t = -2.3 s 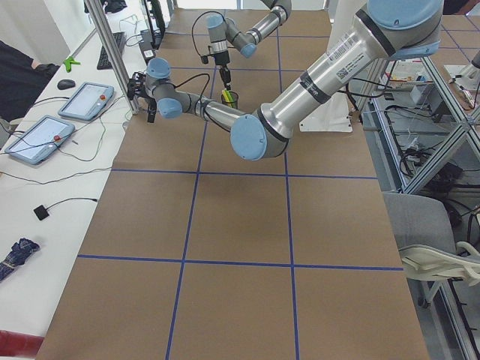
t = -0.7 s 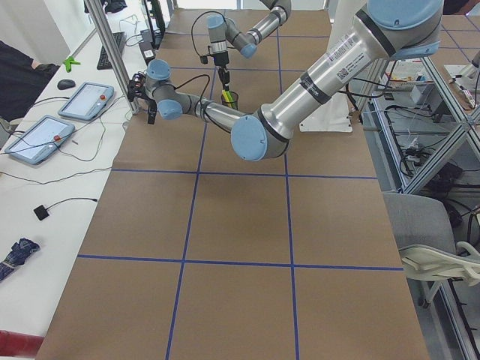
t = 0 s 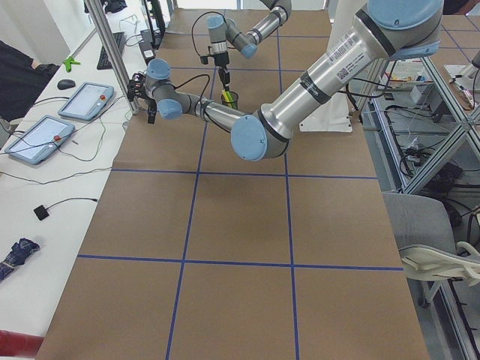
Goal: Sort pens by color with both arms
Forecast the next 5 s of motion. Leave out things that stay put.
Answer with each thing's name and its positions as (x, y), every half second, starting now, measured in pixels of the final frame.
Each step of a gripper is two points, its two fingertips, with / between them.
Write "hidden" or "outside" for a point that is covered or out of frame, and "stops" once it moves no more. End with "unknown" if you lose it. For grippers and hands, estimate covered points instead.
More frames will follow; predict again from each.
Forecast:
green highlighter pen: (230, 101) (230, 101) (229, 94) (215, 83) (198, 71) hidden hidden hidden hidden hidden hidden
robot's left gripper: (150, 122)/(152, 106) (150, 122)/(152, 106) (150, 122)/(152, 105) (150, 122)/(152, 105) (151, 122)/(153, 105) (153, 123)/(155, 105) (155, 131)/(157, 114) (152, 136)/(154, 118) (150, 138)/(151, 120) (150, 139)/(151, 122) (152, 130)/(153, 112)
robot's right gripper: (227, 92)/(226, 91) (227, 91)/(226, 91) (225, 83)/(224, 83) (217, 65)/(216, 65) (198, 57)/(198, 57) (185, 63)/(185, 61) (174, 78)/(175, 76) (173, 93)/(173, 91) (176, 100)/(177, 98) (174, 103)/(176, 93) (162, 84)/(163, 75)

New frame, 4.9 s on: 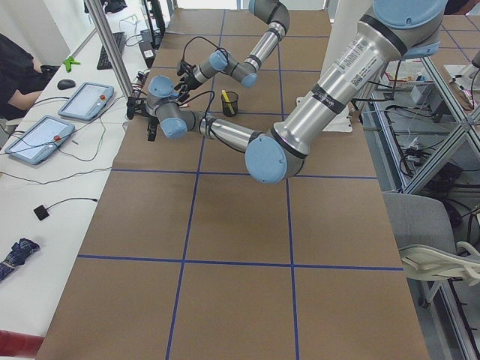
robot's left gripper: (151, 132)/(152, 115) (169, 106)/(169, 89) (198, 85)/(200, 73) (212, 87)/(215, 77) (219, 89)/(222, 80) (223, 91)/(225, 85) (224, 93)/(226, 88) stops
robot's right gripper: (164, 88)/(165, 78) (161, 60)/(164, 53) (174, 48)/(178, 42) (186, 42)/(192, 37) (189, 42)/(195, 37) stops

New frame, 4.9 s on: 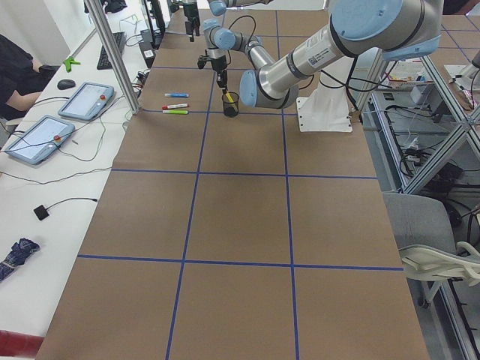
yellow highlighter pen: (230, 101) (228, 92) (222, 80) (205, 80) (183, 85) (150, 98) (148, 106) (154, 106) (160, 108) (165, 113) (170, 117)
robot's left gripper: (225, 94)/(226, 92) (222, 85)/(223, 83) (216, 71)/(216, 69) (196, 67)/(197, 65) (167, 79)/(167, 77) (149, 91)/(149, 89) (155, 103)/(155, 100) (162, 105)/(162, 102) (163, 104)/(163, 101) (168, 108)/(169, 96) (161, 113)/(166, 99)

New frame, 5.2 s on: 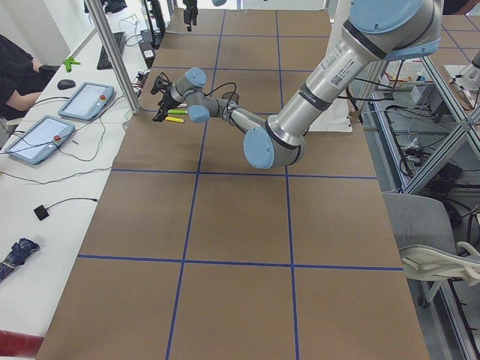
robot's left gripper: (154, 120)/(159, 106) (140, 146)/(152, 137) (144, 181)/(160, 168) (165, 236)/(178, 216) (173, 259)/(183, 234) (185, 250)/(192, 224) (199, 262)/(203, 235) stops
robot's right gripper: (190, 32)/(195, 26) (191, 22)/(195, 14) (195, 8)/outside (211, 2)/outside (224, 7)/(228, 1) (231, 10)/(234, 5) (232, 11)/(235, 5) (232, 8)/(236, 2) stops

